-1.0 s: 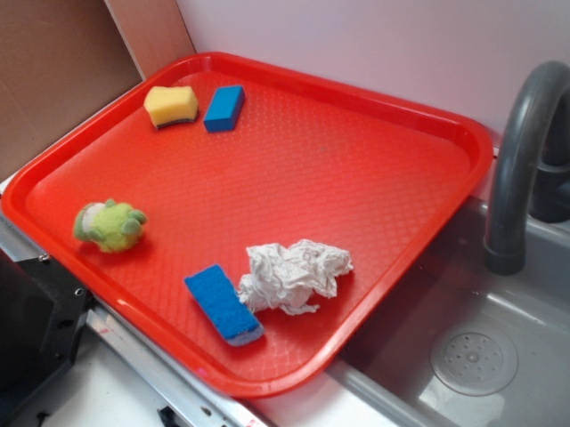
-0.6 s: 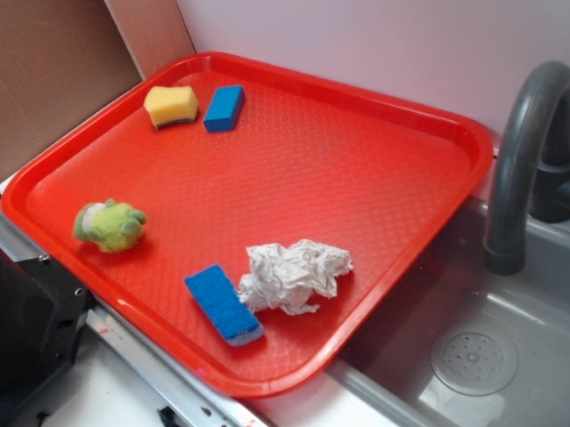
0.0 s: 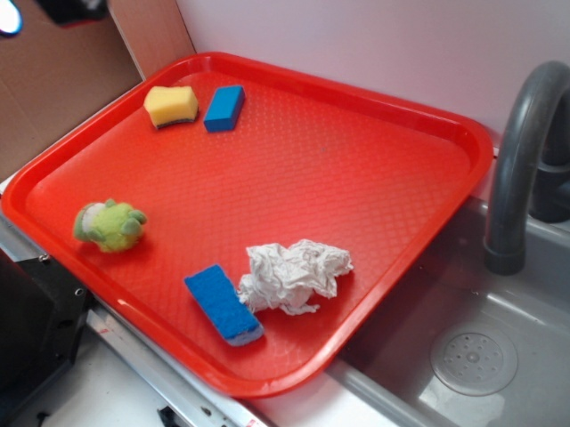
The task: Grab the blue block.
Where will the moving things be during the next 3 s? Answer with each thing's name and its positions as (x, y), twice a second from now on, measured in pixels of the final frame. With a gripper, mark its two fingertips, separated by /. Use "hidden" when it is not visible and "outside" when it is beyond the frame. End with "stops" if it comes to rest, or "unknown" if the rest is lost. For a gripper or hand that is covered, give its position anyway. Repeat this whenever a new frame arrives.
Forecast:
blue block: (224, 108) (224, 108) (224, 108) (225, 107) (230, 107) (198, 99) (103, 28)
yellow sponge: (171, 106) (171, 106) (171, 106) (176, 101) (180, 97) stops
robot's right gripper: (26, 27)/(94, 14) (130, 53)/(193, 41) (177, 96)/(233, 89) (204, 118)/(256, 110) (217, 120)/(258, 116) (195, 113)/(236, 111) (112, 29)/(147, 24)

